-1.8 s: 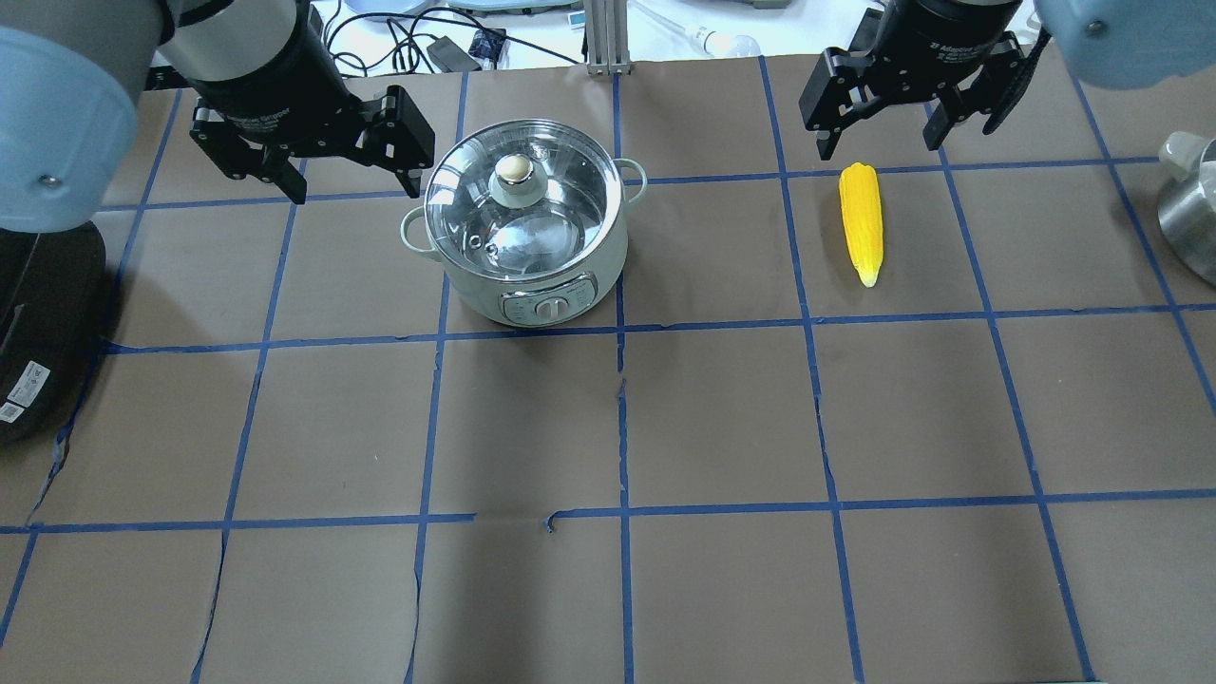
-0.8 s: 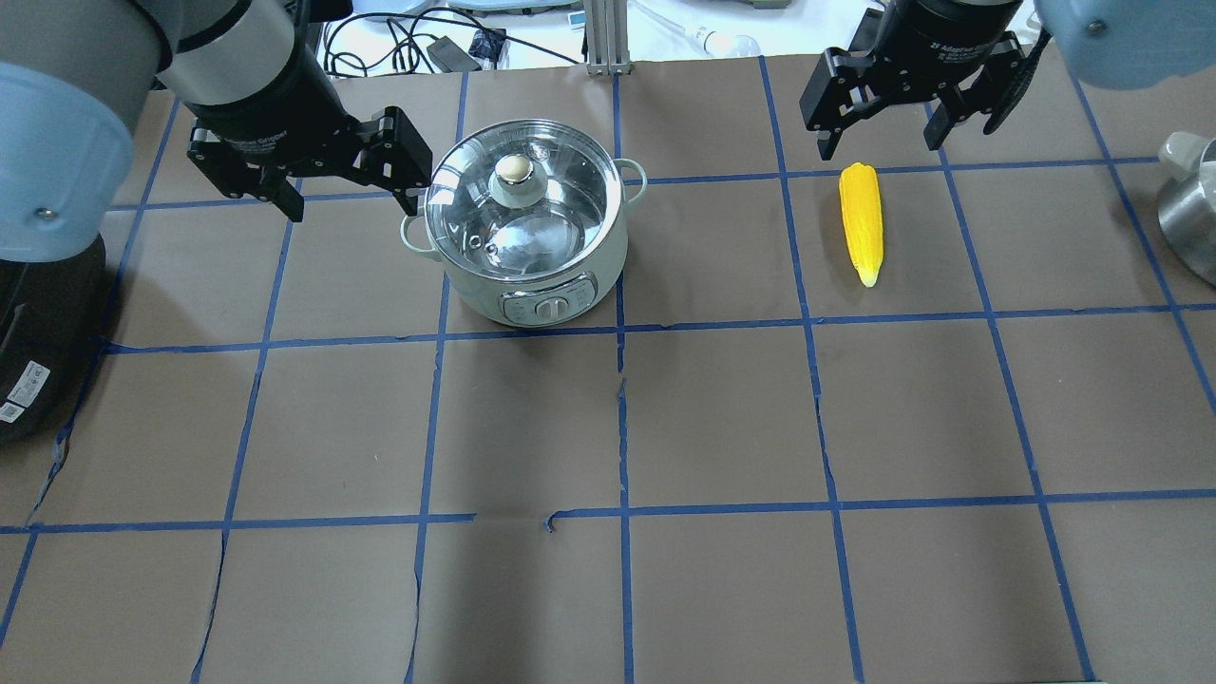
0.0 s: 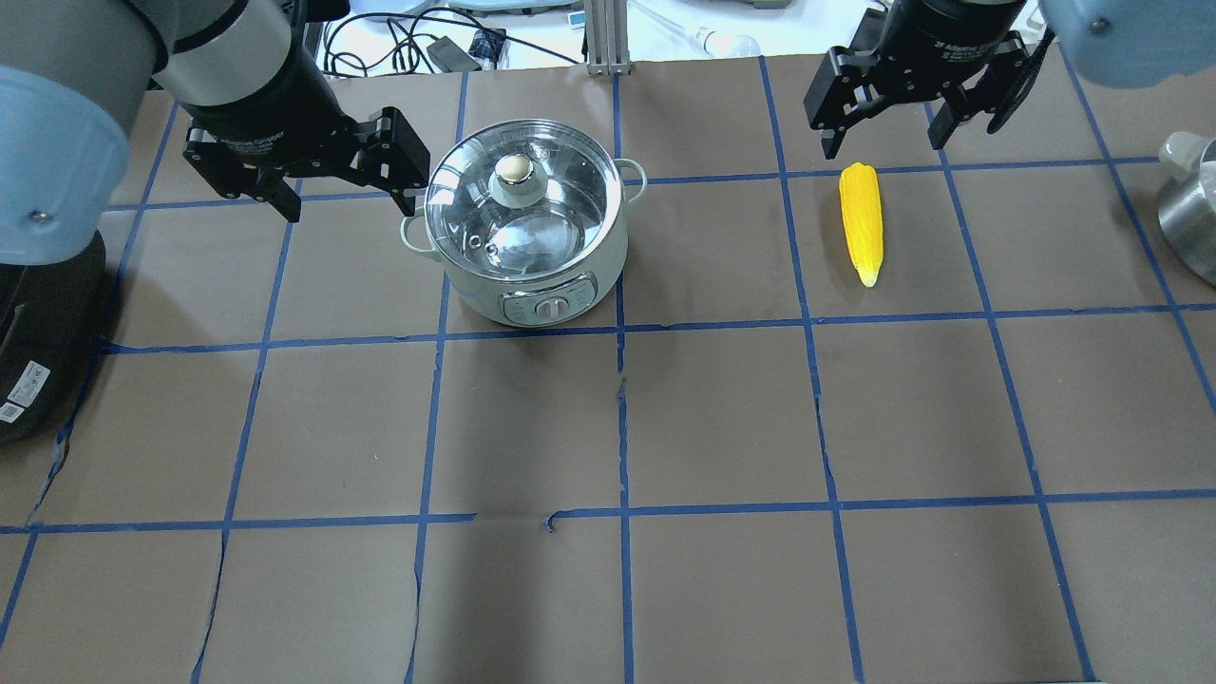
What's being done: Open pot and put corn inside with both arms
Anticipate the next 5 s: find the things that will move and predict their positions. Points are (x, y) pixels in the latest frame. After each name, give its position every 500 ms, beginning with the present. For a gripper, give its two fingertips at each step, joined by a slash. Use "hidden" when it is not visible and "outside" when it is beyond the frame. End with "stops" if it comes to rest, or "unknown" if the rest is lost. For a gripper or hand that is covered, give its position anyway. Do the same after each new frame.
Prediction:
glass pot lid: (523, 198) (523, 198) (523, 198) (523, 198) (523, 198) (523, 198) (523, 198) (523, 198) (520, 196) (490, 178) (429, 171)
robot's left gripper: (302, 214)/(407, 207) (302, 215)/(406, 208) (301, 217)/(405, 210) (303, 213)/(406, 206) (341, 191)/(432, 183) (390, 140)/(471, 128) (459, 157)/(534, 142) (477, 176)/(548, 163) (486, 179)/(540, 171) (487, 165)/(526, 159) (394, 145)/(433, 137)
robot's right gripper: (831, 151)/(929, 143) (830, 159)/(927, 151) (833, 159)/(930, 151) (834, 155)/(931, 147) (839, 150)/(937, 143) (855, 145)/(951, 141) (885, 136)/(978, 136) (878, 123)/(964, 124) (857, 143)/(934, 144) (833, 181)/(899, 183) (835, 203)/(897, 205)

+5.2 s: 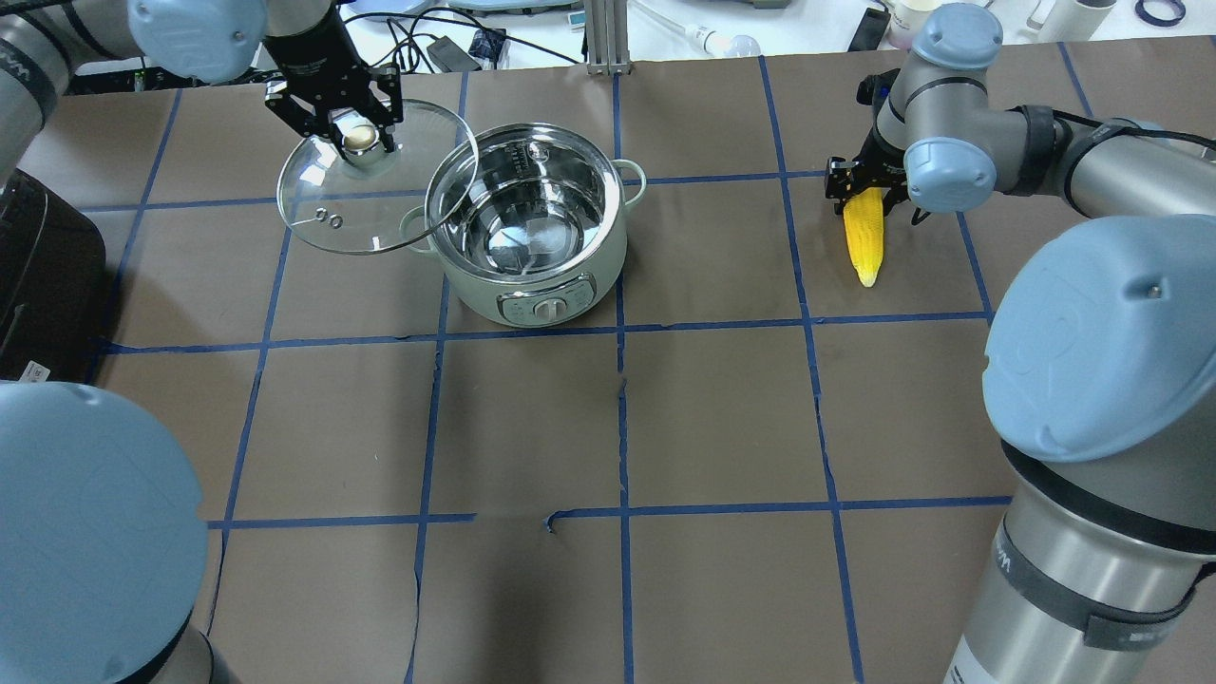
glass pot lid: (378, 177) (287, 209) (264, 255) (269, 306) (275, 330) stops
yellow corn cob: (863, 222) (871, 204) (790, 156) (651, 157) (566, 173) (529, 187) (495, 200) (508, 205) (520, 211) (533, 216) (534, 217)
robot's left gripper: (350, 152)/(389, 146) (258, 179)/(294, 179) (230, 228)/(264, 231) (242, 293)/(276, 295) (250, 318)/(284, 320) (251, 319)/(284, 321) (231, 312)/(289, 316) (204, 274)/(271, 277) (205, 220)/(285, 221) (250, 207)/(345, 203) (267, 209)/(370, 201)
robot's right gripper: (837, 204)/(892, 207) (856, 189)/(880, 190) (779, 132)/(804, 129) (626, 124)/(654, 122) (528, 132)/(555, 132) (498, 163)/(523, 164) (488, 169)/(520, 170) (475, 168)/(541, 167) (551, 111)/(629, 108) (770, 68)/(863, 62) (856, 146)/(959, 138)

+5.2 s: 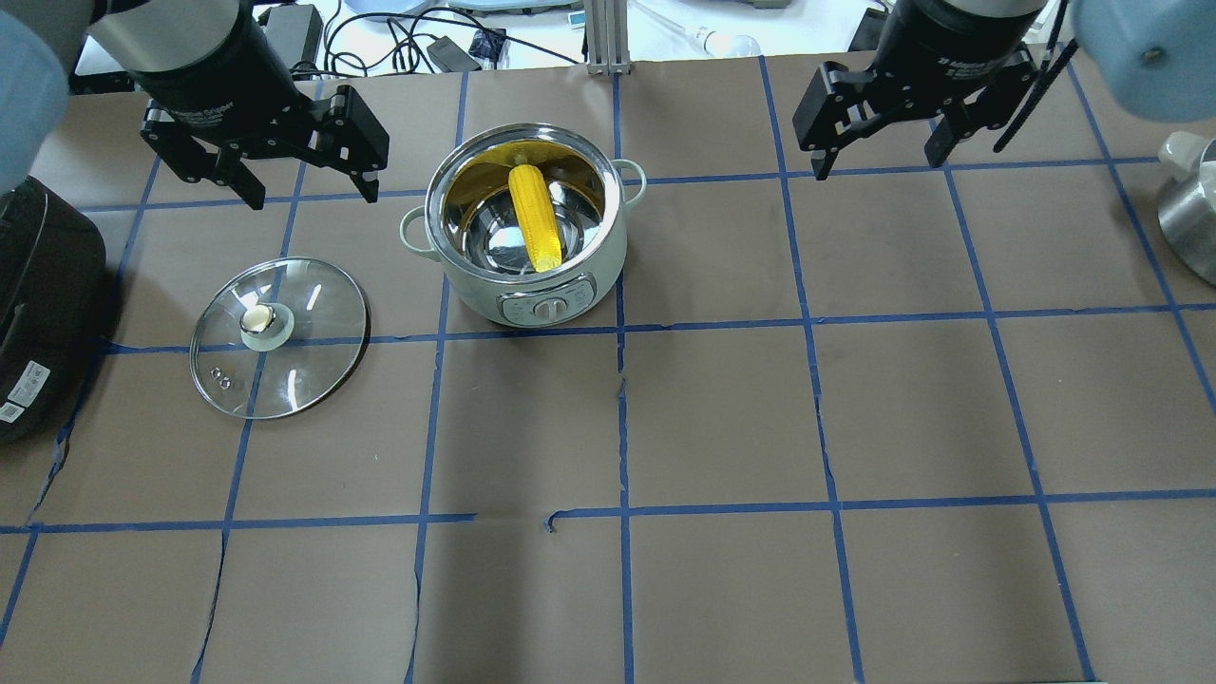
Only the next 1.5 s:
robot's left gripper: (266, 202)/(370, 194) (269, 182)/(373, 167) stops

